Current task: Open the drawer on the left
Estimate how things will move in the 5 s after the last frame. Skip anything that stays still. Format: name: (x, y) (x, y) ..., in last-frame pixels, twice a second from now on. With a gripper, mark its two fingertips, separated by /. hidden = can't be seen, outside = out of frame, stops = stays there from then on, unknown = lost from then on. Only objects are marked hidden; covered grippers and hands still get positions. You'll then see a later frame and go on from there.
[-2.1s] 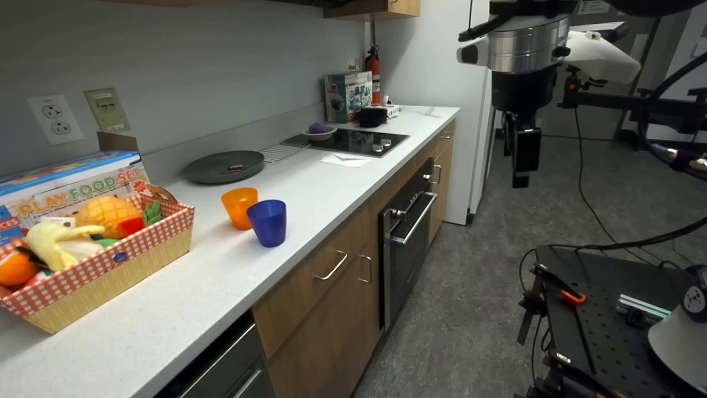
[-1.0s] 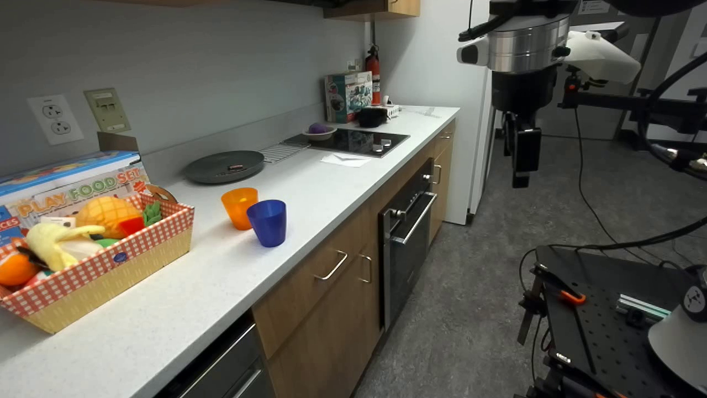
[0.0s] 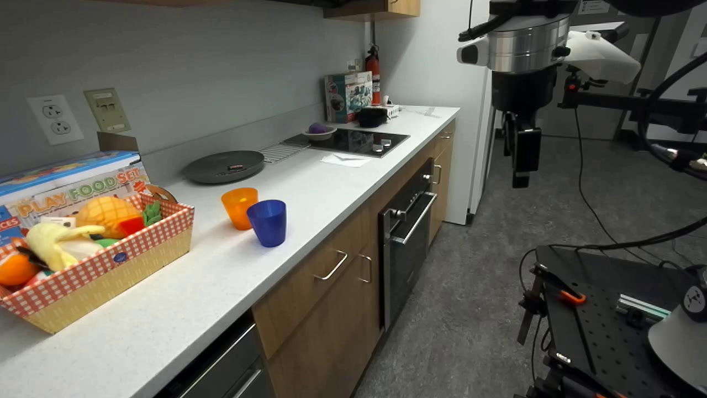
gripper: (509, 153)/(517, 183) (509, 153)/(517, 183) (509, 153)/(517, 183) (509, 153)/(517, 183) (509, 153)/(517, 183) (509, 153)/(517, 183) (487, 161)/(491, 187) (435, 180)/(427, 200) (390, 206)/(368, 220) (377, 221)/(350, 231) (376, 225)/(347, 233)

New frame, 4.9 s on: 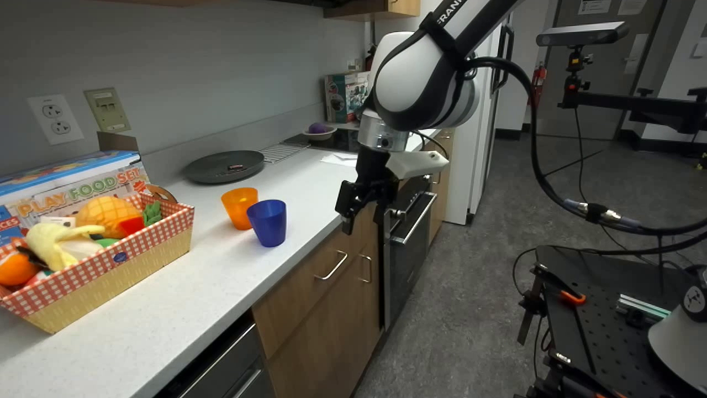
gripper: (376, 222)/(348, 231) (383, 234)/(352, 238) (377, 250)/(347, 250) (372, 261)/(341, 260) (361, 281)/(327, 278) (373, 292)/(340, 290) (366, 288)/(332, 280) (359, 278)/(325, 266) (368, 272)/(336, 260) (375, 263)/(345, 250) (371, 271)/(340, 259)

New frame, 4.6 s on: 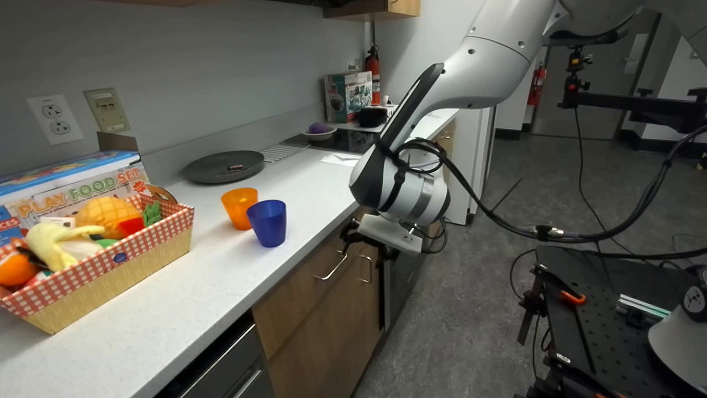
gripper: (375, 264)/(345, 251) (369, 273)/(338, 261) (369, 275)/(338, 265) (374, 278)/(342, 268) (386, 277)/(354, 268) (389, 254)/(357, 244) (389, 242)/(358, 229) (376, 235)/(346, 221) (373, 240)/(340, 228) (371, 246)/(338, 235) (369, 251)/(336, 240)

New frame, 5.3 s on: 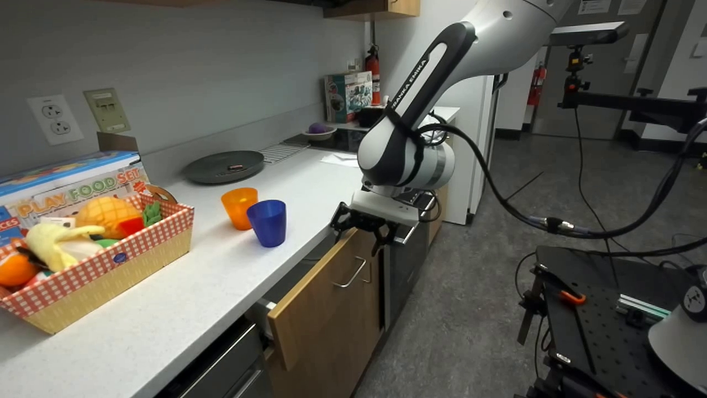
wooden drawer with metal handle: (321, 284) (328, 288) (342, 294) (357, 300) (371, 304) (381, 306) stops
stack of white plates: (316, 247) (325, 248) (349, 255) (378, 264) (406, 273) (422, 277) stops
gripper: (371, 253)/(338, 243) (380, 260)/(346, 252) (414, 261)/(378, 258) (455, 262)/(417, 268) (492, 266)/(454, 279) (512, 262)/(474, 279) (504, 238)/(467, 254) (487, 211)/(449, 225) (460, 190)/(423, 196) (452, 184)/(416, 186) (452, 184)/(416, 186)

